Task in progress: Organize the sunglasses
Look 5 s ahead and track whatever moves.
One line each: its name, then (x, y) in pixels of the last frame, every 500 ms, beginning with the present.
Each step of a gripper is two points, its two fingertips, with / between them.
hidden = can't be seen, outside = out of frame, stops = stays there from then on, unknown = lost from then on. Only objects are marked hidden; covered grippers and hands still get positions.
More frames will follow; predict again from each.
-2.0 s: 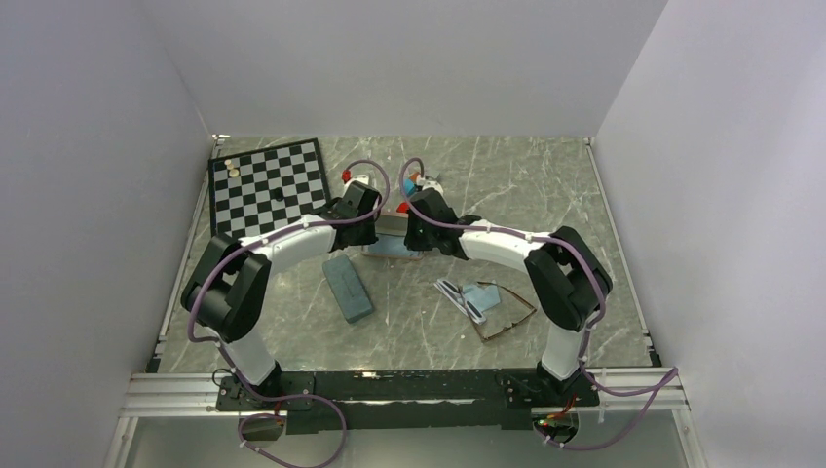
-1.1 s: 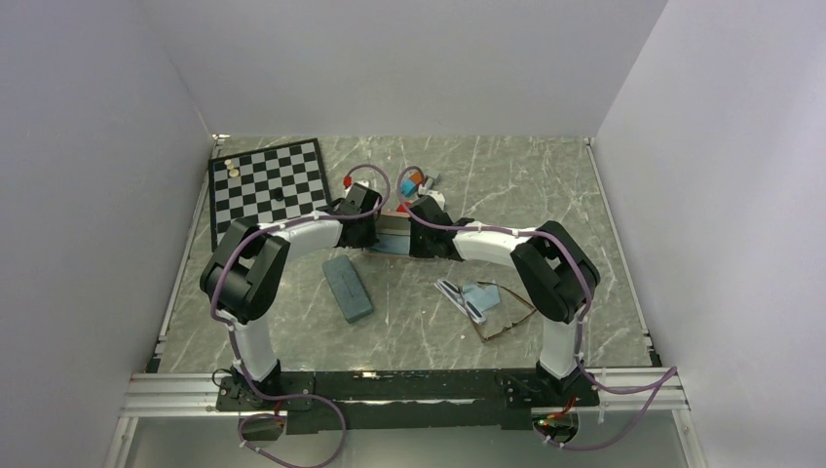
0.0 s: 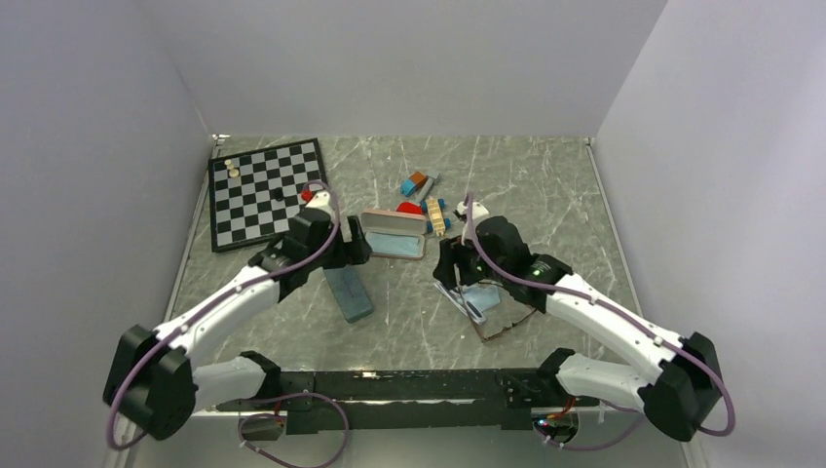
brown sunglasses: (499, 312) (499, 312) (499, 312) (499, 312) (498, 281) (464, 243) (440, 224) (429, 230) stops
robot's left gripper: (337, 253)/(370, 249) (326, 271)/(359, 267) (332, 273)/(363, 269) (332, 273)/(364, 269) (333, 269)/(364, 266) (394, 250)/(404, 268) (414, 241)/(417, 246) (421, 240)/(421, 240) (413, 240)/(415, 242) (410, 251)/(412, 254) (424, 232)/(425, 233)
robot's right gripper: (435, 272)/(457, 264) (487, 304)/(512, 315) (508, 311)/(530, 329) (513, 321)/(518, 326) (519, 288)/(522, 291) (480, 233)/(483, 235) (448, 212)/(451, 214) (425, 220)/(427, 220) (429, 223)/(431, 223) (429, 222)/(432, 222) (423, 221)/(425, 221)

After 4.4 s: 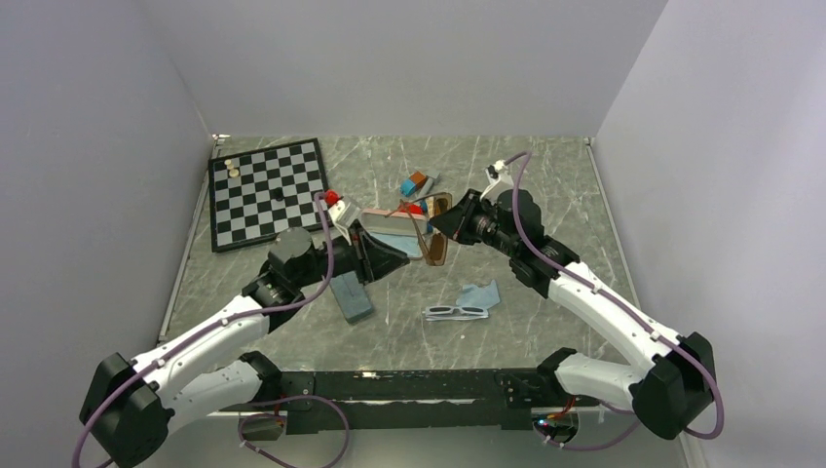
robot's left gripper: (406, 255)/(408, 258) (423, 233)/(424, 234) (385, 234)/(405, 247) (389, 215)/(407, 223) (408, 229)/(416, 234) (424, 228)/(431, 230) (397, 225)/(416, 231) (420, 239)/(430, 248) (428, 240)/(434, 242) (428, 242)/(434, 245) (410, 234)/(415, 235)

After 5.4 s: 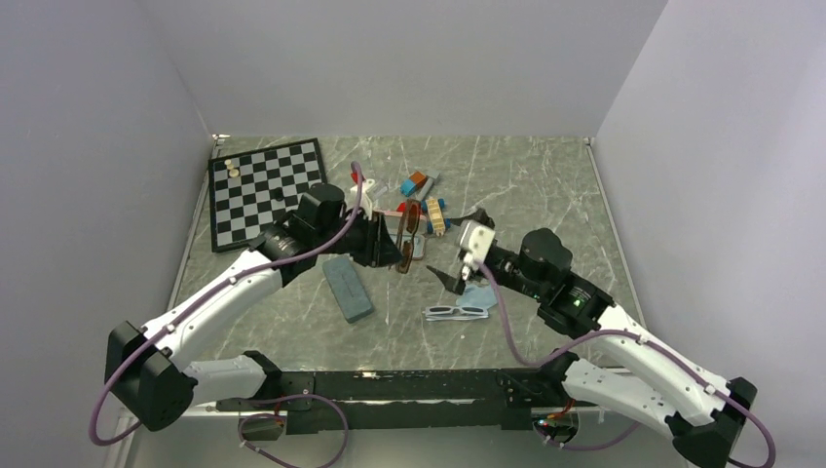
brown sunglasses: (408, 237) (398, 274) (399, 275) (395, 276) (398, 271) (396, 234) (390, 226) (389, 242) stops
robot's left gripper: (401, 256)/(405, 258) (387, 294)/(391, 296) (389, 295)/(393, 296) (388, 291)/(392, 293) (370, 261)/(396, 269) (295, 227)/(330, 213) (312, 241)/(341, 229) (317, 242)/(345, 231) stops
robot's right gripper: (427, 265)/(445, 222) (411, 288)/(395, 246) (404, 294)/(387, 264) (403, 287)/(395, 274) (402, 284)/(397, 273) (403, 231)/(406, 222) (387, 237)/(388, 230) (388, 249)/(389, 242) stops

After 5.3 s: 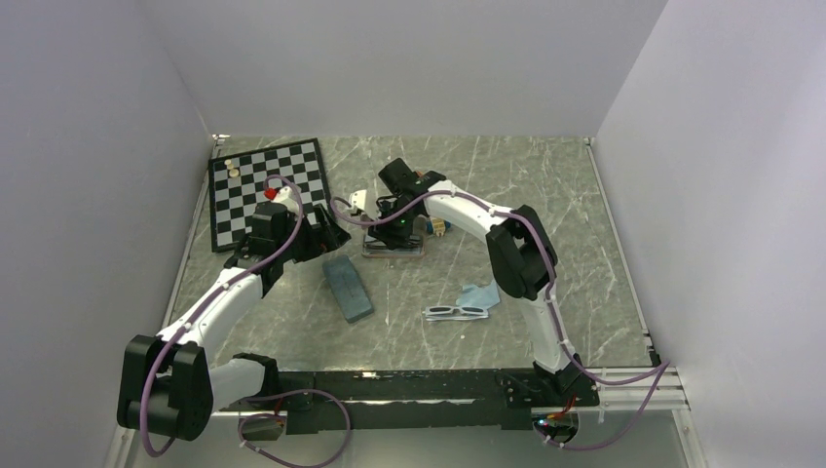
robot's left gripper: (321, 245)/(348, 235) (322, 246)/(349, 236) (324, 247)/(351, 238) (325, 248)/(352, 239) (325, 247)/(352, 238) (325, 247)/(352, 238) (325, 247)/(352, 238) (325, 247)/(352, 238) (326, 247)/(352, 238) (339, 247)/(361, 238) (365, 251)/(382, 245)
robot's right gripper: (390, 249)/(392, 234) (391, 245)/(393, 230) (391, 245)/(393, 229) (391, 249)/(394, 233) (392, 230)/(393, 225) (383, 244)/(385, 229) (389, 248)/(390, 236) (390, 241)/(391, 239) (390, 248)/(392, 234) (399, 212)/(407, 195) (393, 212)/(399, 199)

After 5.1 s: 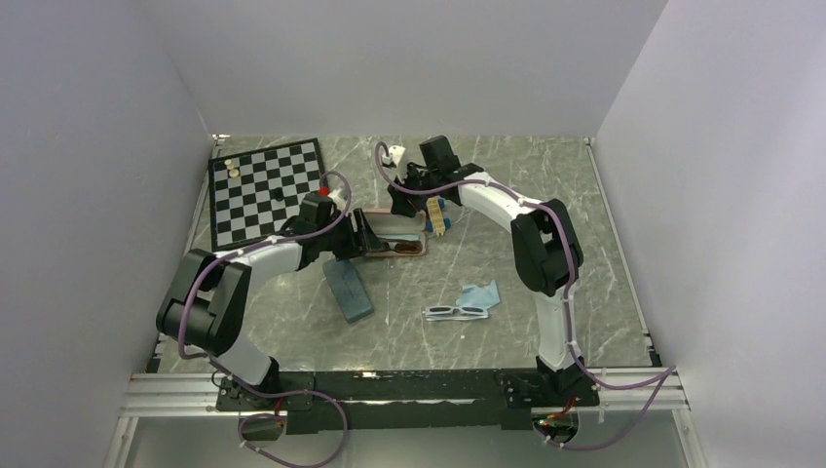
robot's right gripper: (392, 213)/(398, 201) (393, 223)/(396, 217) (394, 229)/(397, 225) (388, 233)/(396, 224) (391, 231)/(395, 227) (385, 238)/(390, 234) (373, 246)/(385, 240) (379, 239)/(393, 235) (377, 241)/(393, 235) (384, 251)/(402, 243) (385, 243)/(399, 240)

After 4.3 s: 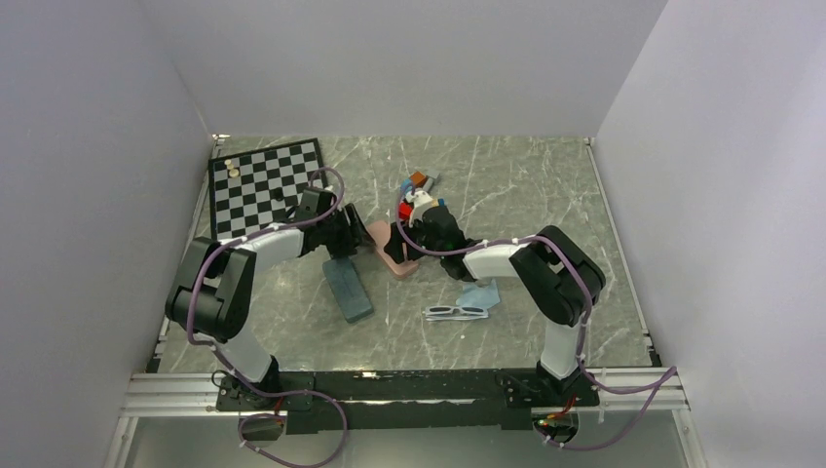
blue-grey glasses case: (347, 287) (347, 287) (347, 287) (347, 287) (347, 287) (355, 282) (377, 266) (381, 244) (379, 242) stops
robot's left gripper: (357, 251)/(374, 242) (371, 241)/(375, 239) (370, 240)/(378, 234) (328, 215)/(356, 201) (266, 305)/(295, 279) (266, 309)/(294, 283) (284, 291)/(312, 270) (343, 231)/(361, 237) (347, 227)/(359, 248) (363, 227)/(372, 248) (364, 227)/(372, 240)
robot's right gripper: (384, 250)/(402, 241) (385, 245)/(399, 241) (385, 237)/(400, 236) (375, 224)/(407, 211) (323, 293)/(353, 271) (332, 291)/(362, 273) (348, 286)/(371, 275) (373, 237)/(381, 223) (373, 250)/(374, 233) stops

